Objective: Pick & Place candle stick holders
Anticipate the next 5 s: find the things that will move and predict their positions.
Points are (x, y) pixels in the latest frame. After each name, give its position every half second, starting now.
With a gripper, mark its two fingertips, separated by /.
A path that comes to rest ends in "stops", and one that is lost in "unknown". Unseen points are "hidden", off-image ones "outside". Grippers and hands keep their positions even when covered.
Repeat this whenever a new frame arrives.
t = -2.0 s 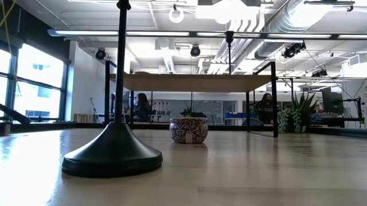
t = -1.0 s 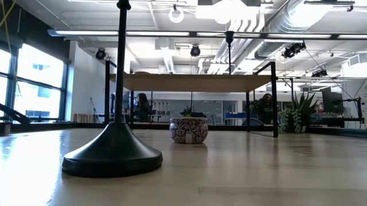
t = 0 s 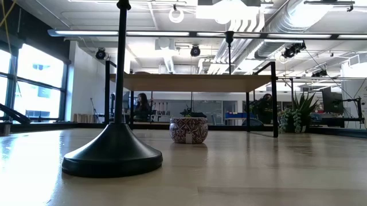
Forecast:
robot's left gripper: outside outside outside outside outside outside (1, 46)/outside outside outside outside outside

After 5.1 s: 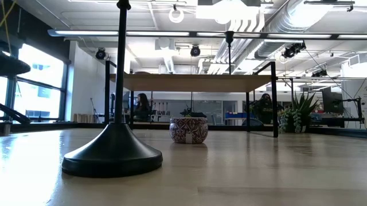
black candlestick holder: (10, 64) (38, 13) (89, 5) (143, 5) hidden (148, 3) (118, 5) hidden hidden hidden hidden

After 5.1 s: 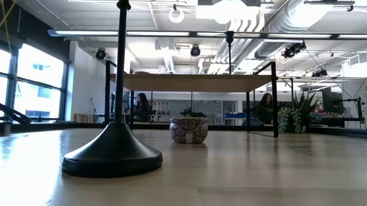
black candlestick holder: hidden hidden hidden hidden (247, 15) (236, 27) (233, 36) (235, 42) (237, 46) (239, 50) (239, 51)
robot's left gripper: outside outside outside outside outside outside outside outside stops
robot's right gripper: outside outside outside outside outside (226, 17)/(226, 17) (222, 32)/(222, 32) (225, 42)/(225, 42) (225, 43)/(225, 43) (227, 49)/(227, 49) (229, 53)/(229, 53)

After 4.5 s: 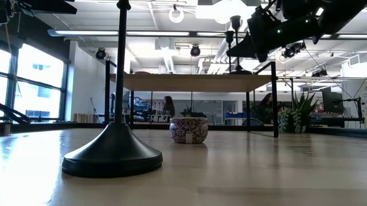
robot's right gripper: (227, 49)/(227, 49) (229, 53)/(229, 53) (230, 55)/(230, 55) (231, 57)/(231, 57) (233, 59)/(233, 59) (232, 63)/(233, 63) (230, 56)/(232, 58) (228, 53)/(232, 57) (226, 42)/(230, 46) (226, 37)/(230, 41) (226, 28)/(230, 33)

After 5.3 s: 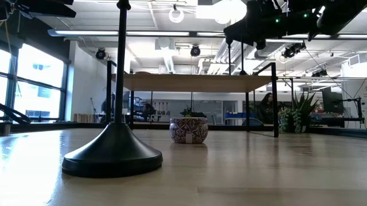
robot's right gripper: (225, 26)/(229, 31) (226, 14)/(229, 19) (229, 7)/(232, 11) outside outside outside outside outside outside outside outside

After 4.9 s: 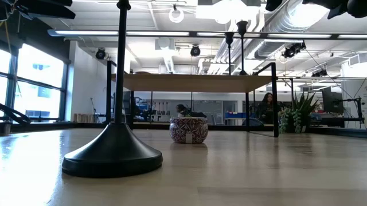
robot's left gripper: (82, 6)/outside (82, 6)/outside (82, 6)/outside (82, 6)/outside (81, 8)/outside (80, 11)/outside (81, 8)/outside (79, 13)/outside stops
robot's right gripper: outside outside outside outside/(281, 1) (341, 6)/(365, 18) outside outside outside outside outside outside

